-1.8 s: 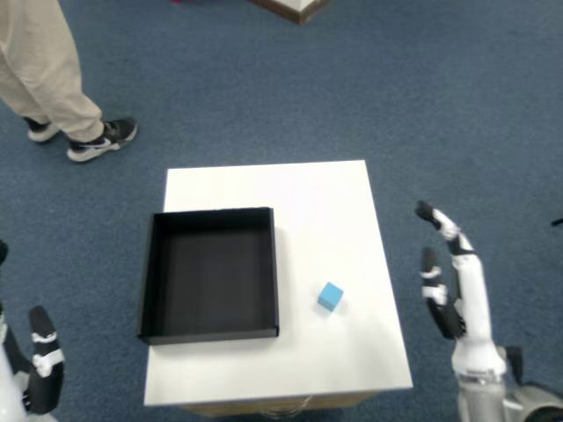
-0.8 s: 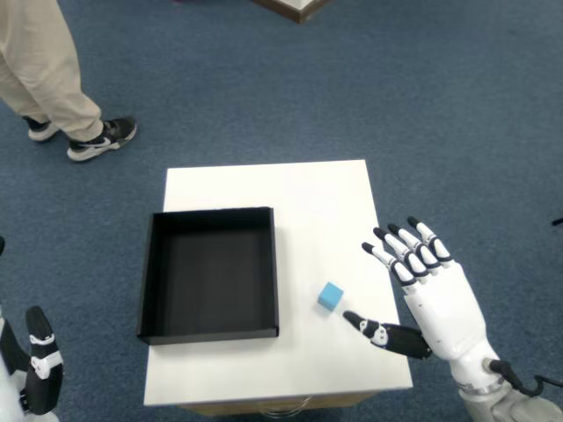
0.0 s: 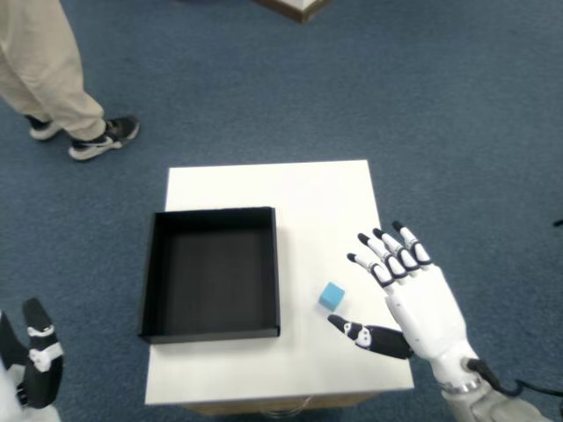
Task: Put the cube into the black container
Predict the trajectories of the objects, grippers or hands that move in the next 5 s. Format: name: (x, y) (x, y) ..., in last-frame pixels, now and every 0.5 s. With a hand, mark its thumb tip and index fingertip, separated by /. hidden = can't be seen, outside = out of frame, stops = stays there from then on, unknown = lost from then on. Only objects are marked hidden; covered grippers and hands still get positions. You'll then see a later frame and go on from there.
blue cube: (330, 296) (330, 296) (330, 296) (330, 296) (330, 296) (329, 297) (326, 299) (323, 301) (320, 304) stops
left robot hand: (31, 302)/(0, 233) (29, 294)/(0, 227) (24, 297)/(0, 229) (20, 301)/(0, 232) (24, 292)/(0, 223) (31, 284)/(0, 214) (37, 286)/(0, 214) (37, 290)/(0, 217) (38, 294)/(0, 220) (40, 300)/(0, 222) (41, 304)/(0, 222)
right robot hand: (330, 317)/(348, 256) (320, 306)/(340, 253) (313, 298)/(332, 257) (321, 305)/(339, 274) (324, 308)/(343, 281) (323, 309)/(342, 284) (315, 313)/(334, 288) (312, 315)/(330, 290) (311, 318)/(328, 293) (325, 316)/(334, 305) (323, 325)/(334, 304)

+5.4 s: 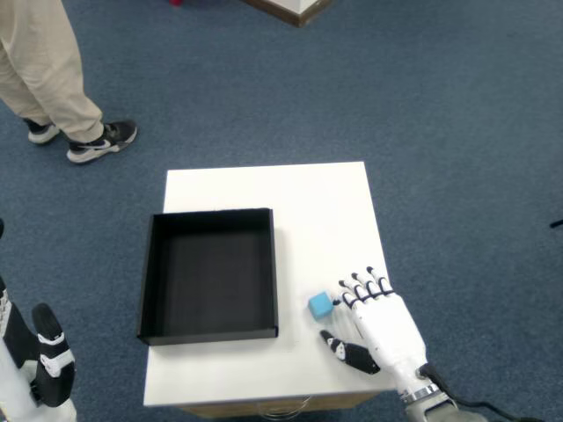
left robot hand: (41, 307)/(0, 222) (48, 304)/(5, 222) (55, 300)/(12, 222) (62, 301)/(19, 225) (68, 302)/(24, 228) (69, 307)/(27, 231) (66, 311)/(25, 232) (64, 312)/(24, 233) (63, 312)/(22, 234) (61, 314)/(20, 237) (57, 322)/(15, 246)
right robot hand: (321, 332)/(334, 302) (316, 335)/(335, 302) (313, 337)/(335, 302) (310, 331)/(334, 298) (306, 325)/(333, 293) (303, 320)/(330, 289) (301, 319)/(328, 290) (300, 318)/(327, 291) (300, 318)/(326, 291) (300, 317)/(327, 291) (306, 315)/(333, 288)

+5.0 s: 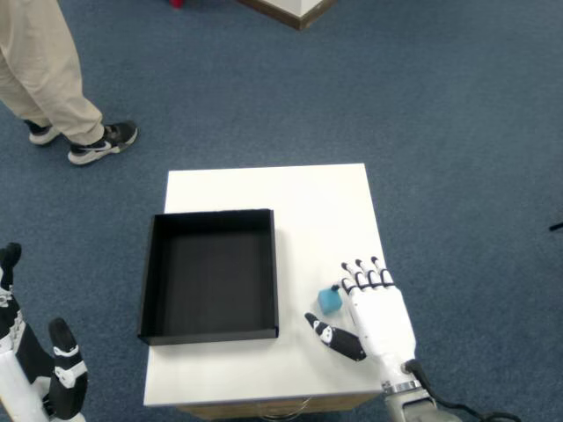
left robot hand: (57, 322)/(15, 246) (59, 323)/(15, 245) (55, 324)/(9, 245) (48, 327)/(4, 246) (45, 330)/(3, 249) (42, 333)/(3, 249) (41, 333)/(2, 247) (51, 330)/(7, 245) (55, 329)/(10, 245) (57, 330)/(11, 246) (55, 336)/(10, 250)
right robot hand: (306, 315)/(333, 288) (309, 314)/(338, 284) (308, 311)/(337, 278) (311, 306)/(340, 273) (318, 302)/(347, 270) (325, 300)/(350, 273) (326, 303)/(347, 281) (320, 311)/(342, 288) (317, 313)/(340, 290) (313, 311)/(336, 289) (310, 299)/(330, 281)

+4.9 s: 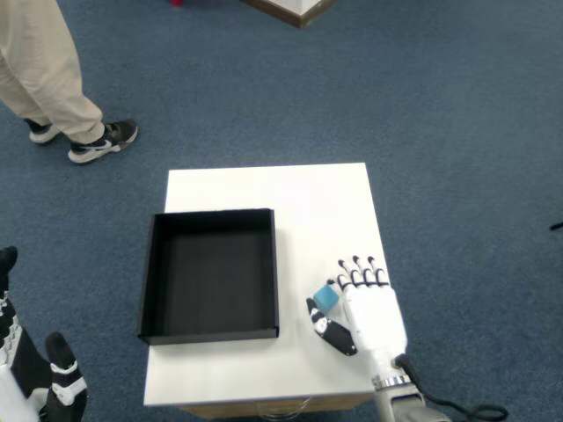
blue cube: (325, 298) (325, 298) (327, 298) (327, 298) (325, 297) (325, 297) (325, 298) (325, 298) (326, 296) (329, 293) (317, 276)
left robot hand: (55, 336)/(11, 250) (55, 337)/(9, 249) (52, 334)/(6, 245) (49, 336)/(2, 246) (48, 339)/(1, 248) (48, 337)/(0, 247) (50, 339)/(0, 251) (45, 342)/(0, 252) (48, 339)/(3, 249) (53, 335)/(6, 244) (47, 333)/(6, 246)
right robot hand: (309, 300)/(329, 281) (316, 294)/(334, 280) (324, 296)/(341, 284) (321, 301)/(340, 285) (311, 308)/(333, 284) (307, 307)/(330, 281) (307, 309)/(330, 282) (319, 309)/(336, 290) (328, 308)/(336, 286) (335, 305)/(335, 280) (326, 289)/(322, 260)

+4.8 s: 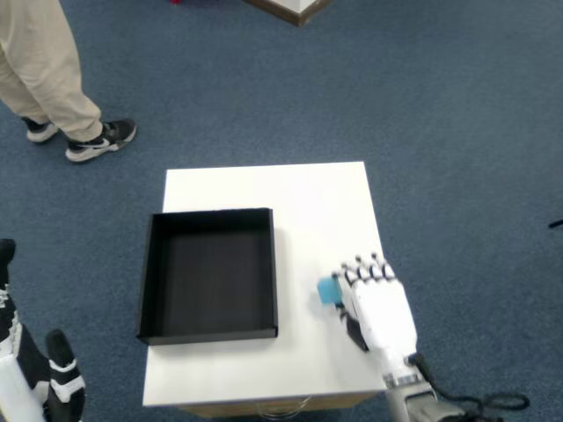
blue cube: (330, 291) (297, 253) (272, 229) (245, 223) (226, 237) (211, 263) (197, 289) (173, 313) stops
left robot hand: (55, 332)/(8, 242) (33, 333)/(2, 251) (40, 324)/(0, 245) (66, 319)/(12, 238) (81, 324)/(24, 240) (89, 333)/(32, 246) (96, 343)/(41, 253) (88, 346)/(37, 257) (34, 349)/(0, 269) (24, 346)/(0, 271) (25, 344)/(0, 271)
right robot hand: (339, 304)/(334, 276) (306, 267)/(303, 236) (282, 246)/(278, 213) (258, 238)/(248, 205) (241, 244)/(233, 209) (229, 257)/(228, 219) (218, 270)/(223, 228) (221, 265)/(233, 220) (299, 220)/(312, 175) (462, 213)/(442, 192) (464, 230)/(449, 205)

